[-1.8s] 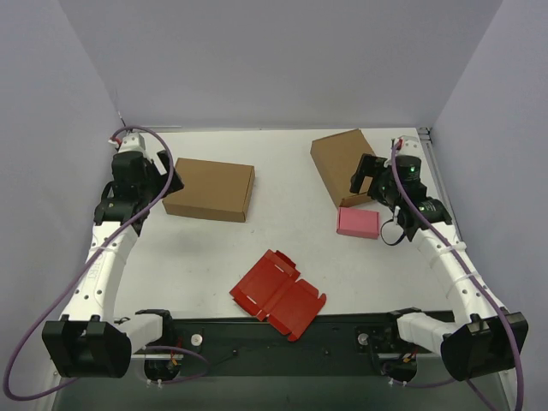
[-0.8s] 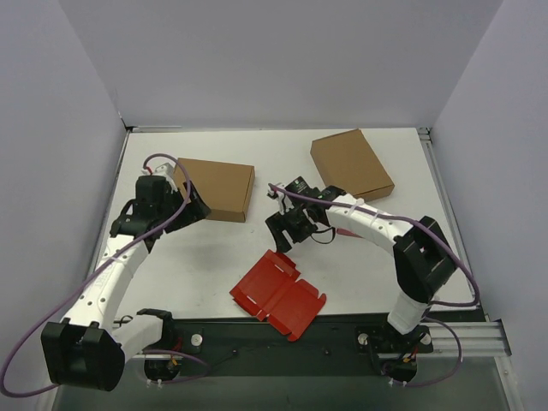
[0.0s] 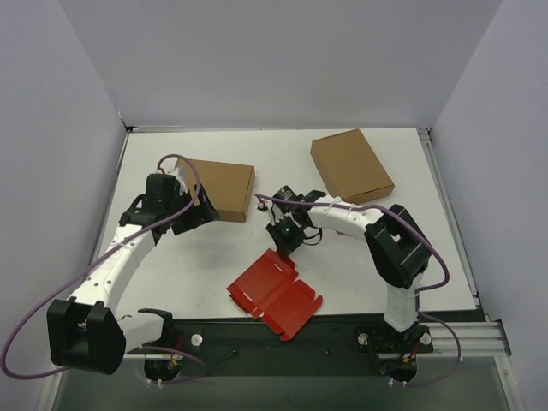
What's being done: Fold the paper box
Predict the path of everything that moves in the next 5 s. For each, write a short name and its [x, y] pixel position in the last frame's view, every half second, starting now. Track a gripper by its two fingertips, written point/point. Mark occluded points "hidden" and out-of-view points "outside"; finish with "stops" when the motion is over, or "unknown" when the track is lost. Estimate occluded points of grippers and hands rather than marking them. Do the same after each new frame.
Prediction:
flat red paper box: [275, 293] [287, 228] [287, 220] [286, 217] [286, 224] [286, 240] [286, 248] [284, 250] [281, 250] [280, 251] [289, 250]
left gripper: [219, 217]/[199, 225] [240, 200]/[221, 205] [247, 202]/[230, 208] [252, 203]/[245, 206] [256, 208]/[254, 209] [257, 218]/[256, 219] [256, 224]/[256, 224] [256, 224]/[255, 225] [255, 225]/[255, 226] [258, 222]/[257, 223] [248, 206]/[239, 208]
right gripper: [283, 258]/[285, 255] [311, 203]/[314, 205] [315, 197]/[317, 198] [313, 194]/[316, 197] [312, 192]/[322, 197] [297, 201]/[314, 205] [286, 213]/[301, 213] [286, 217]/[296, 217] [284, 219]/[287, 219] [281, 221]/[284, 222] [298, 222]/[300, 224]

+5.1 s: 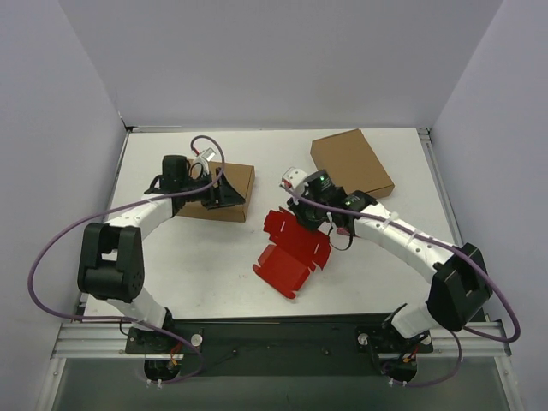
flat red paper box: [292, 250] [293, 247] [289, 242] [290, 240] [295, 238] [298, 242] [300, 249] [299, 251] [298, 250] [295, 244] [287, 246]
left gripper: [245, 201]/[234, 205] [258, 230]/[248, 232] [266, 227]/[259, 229] [271, 227]/[267, 229] [277, 230]/[274, 231] [284, 232]/[280, 233] [266, 213]/[259, 215] [265, 218]/[260, 220] [270, 222]/[267, 224] [269, 221]/[267, 222] [261, 223]/[260, 224]
right gripper: [302, 223]/[305, 224] [302, 218]/[304, 218] [300, 213]/[302, 214] [300, 210]/[301, 211] [302, 207]/[304, 208] [302, 209]/[304, 211] [299, 213]/[302, 214] [296, 215]/[299, 216] [294, 214]/[298, 215] [296, 204]/[309, 207] [294, 185]/[309, 197]

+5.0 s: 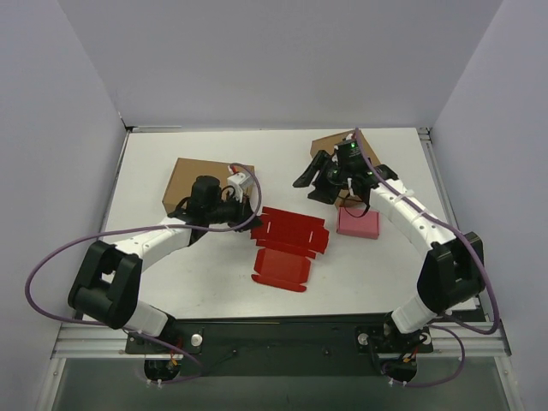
flat red paper box: [287, 246] [278, 248] [274, 242] [275, 241] [279, 240] [282, 238] [285, 237] stops
left gripper: [261, 223]/[260, 224] [255, 226]/[254, 226] [250, 224]/[249, 224] [250, 224]/[248, 225] [252, 224]/[250, 227] [256, 216]/[247, 224] [262, 206]/[244, 217] [265, 218]/[253, 226] [264, 213]/[248, 223] [265, 212]/[249, 223] [265, 221]/[253, 229]
right gripper: [294, 185]/[309, 197] [288, 188]/[299, 206] [280, 195]/[288, 214] [283, 204]/[291, 221] [286, 208]/[291, 215] stops

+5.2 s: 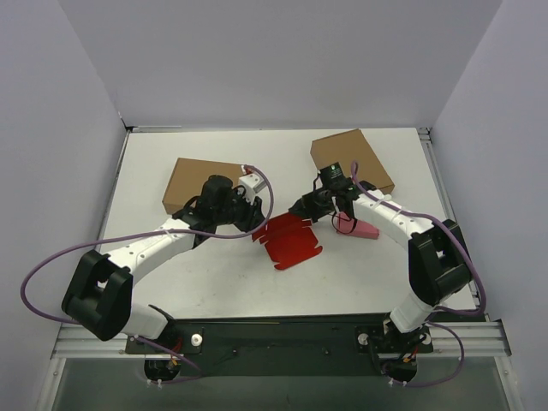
left gripper: [265, 224]/[255, 232] [270, 223]/[258, 234] [274, 220]/[261, 229] [275, 216]/[262, 224] [264, 216]/[252, 224] [272, 224]/[261, 236] [277, 223]/[264, 237] [282, 216]/[267, 232] [285, 209]/[267, 228] [273, 202]/[256, 218] [251, 209]/[235, 220]
right gripper: [289, 210]/[291, 212] [290, 209]/[293, 212] [292, 208]/[295, 211] [293, 208]/[296, 211] [292, 209]/[295, 212] [292, 209]/[295, 212] [292, 209]/[295, 212] [292, 209]/[295, 212] [290, 209]/[293, 211] [290, 205]/[293, 207] [297, 200]/[300, 203]

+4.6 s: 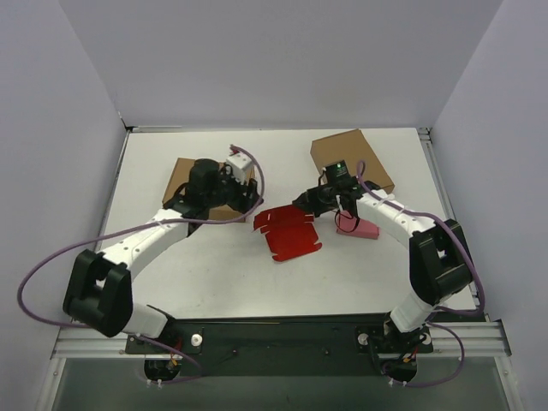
flat red paper box: [287, 230] [291, 227] [287, 222] [283, 216] [282, 213] [285, 212] [291, 213] [291, 223] [292, 227] [293, 230] [295, 233]
left gripper: [262, 201]/[247, 213] [248, 211]/[232, 221] [255, 217]/[240, 224] [259, 212]/[244, 220] [263, 205]/[247, 215] [269, 205]/[253, 214] [277, 210]/[262, 217] [274, 219]/[259, 223] [269, 222]/[254, 228] [265, 225]/[250, 232] [265, 225]/[250, 233]
right gripper: [292, 202]/[295, 205] [298, 200]/[301, 202] [298, 194]/[301, 197] [297, 191]/[299, 193] [296, 188]/[299, 191] [298, 187]/[301, 190] [302, 188]/[305, 190] [300, 196]/[303, 199] [298, 199]/[301, 202] stops

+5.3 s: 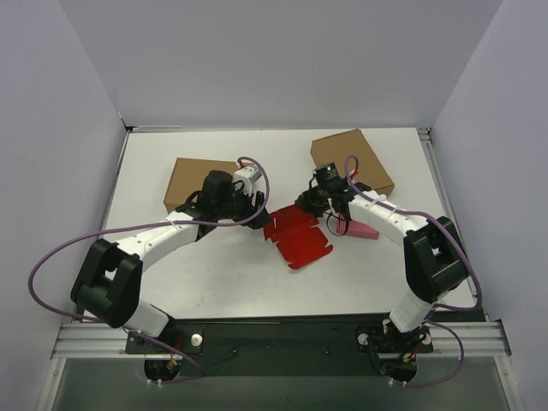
left gripper: [271, 221]/[258, 229] [272, 222]/[261, 229] [278, 223]/[269, 228] [281, 222]/[275, 225] [279, 220]/[277, 222] [279, 218]/[277, 219] [279, 218]/[277, 219] [279, 219]/[277, 221] [278, 221]/[276, 223] stops
right gripper: [295, 202]/[298, 205] [296, 205]/[299, 207] [297, 205]/[300, 207] [297, 202]/[303, 211] [298, 195]/[309, 213] [305, 190]/[316, 210] [304, 191]/[315, 209] [303, 196]/[313, 210] [303, 201]/[311, 211] [303, 206]/[310, 213] [303, 206]/[312, 219]

